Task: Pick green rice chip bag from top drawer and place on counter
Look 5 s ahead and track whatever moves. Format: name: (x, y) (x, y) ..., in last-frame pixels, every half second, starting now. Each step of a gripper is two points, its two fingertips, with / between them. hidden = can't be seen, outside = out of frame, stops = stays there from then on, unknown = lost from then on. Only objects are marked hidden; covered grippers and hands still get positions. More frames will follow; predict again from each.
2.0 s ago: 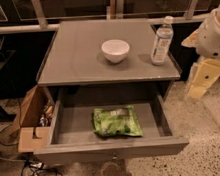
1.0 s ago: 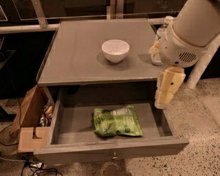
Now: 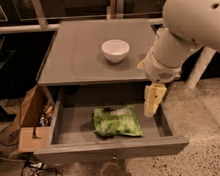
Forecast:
robot gripper: (148, 115)/(138, 67) (142, 119)/(131, 73) (136, 124)/(124, 79) (131, 127)/(119, 83) (129, 129)/(118, 86) (128, 130)/(117, 89) (126, 131)/(117, 92) (126, 133)/(116, 95) (124, 134)/(115, 97) (123, 133)/(115, 97) (121, 132)/(114, 97)

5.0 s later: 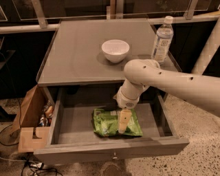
green rice chip bag: (117, 122) (117, 122) (117, 122) (117, 122) (117, 122) (117, 123) (116, 127) (115, 127) (115, 127) (121, 118) (123, 115)
robot gripper: (121, 132)/(114, 97) (121, 134)/(114, 99) (120, 137)/(114, 103) (120, 139)/(115, 105) (120, 140)/(115, 107) (118, 138)/(115, 112) (117, 134)/(115, 121) (117, 133)/(115, 124) (117, 133)/(115, 124) (122, 122)/(120, 114) (123, 119)/(121, 111)

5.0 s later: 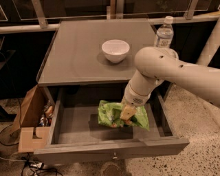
green rice chip bag: (123, 115) (121, 117) (117, 116) (112, 113) (104, 105) (94, 98) (89, 95) (81, 90) (73, 84) (69, 81) (66, 78)
robot gripper: (123, 119)/(121, 111) (122, 121)/(120, 113) (119, 120)/(117, 111) (115, 116)/(113, 107) (108, 108)/(105, 99) (99, 101)/(96, 92) (93, 98)/(91, 89) (86, 92)/(84, 84) (78, 86)/(76, 78) (75, 83)/(73, 75) (71, 79)/(69, 72)

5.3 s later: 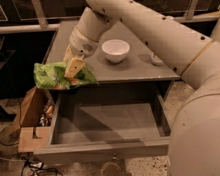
green rice chip bag: (63, 76) (68, 77) (70, 78) (70, 77) (70, 72) (68, 67) (65, 61) (63, 60) (65, 64) (66, 66) (67, 66)
robot gripper: (69, 77)/(67, 69) (71, 79)/(69, 71) (72, 80)/(70, 72) (73, 79)/(71, 71) (73, 74)/(71, 66) (72, 68)/(70, 61) (68, 62)/(66, 55) (66, 60)/(64, 54) (68, 64)/(66, 58) (69, 68)/(68, 60) (70, 69)/(68, 59)

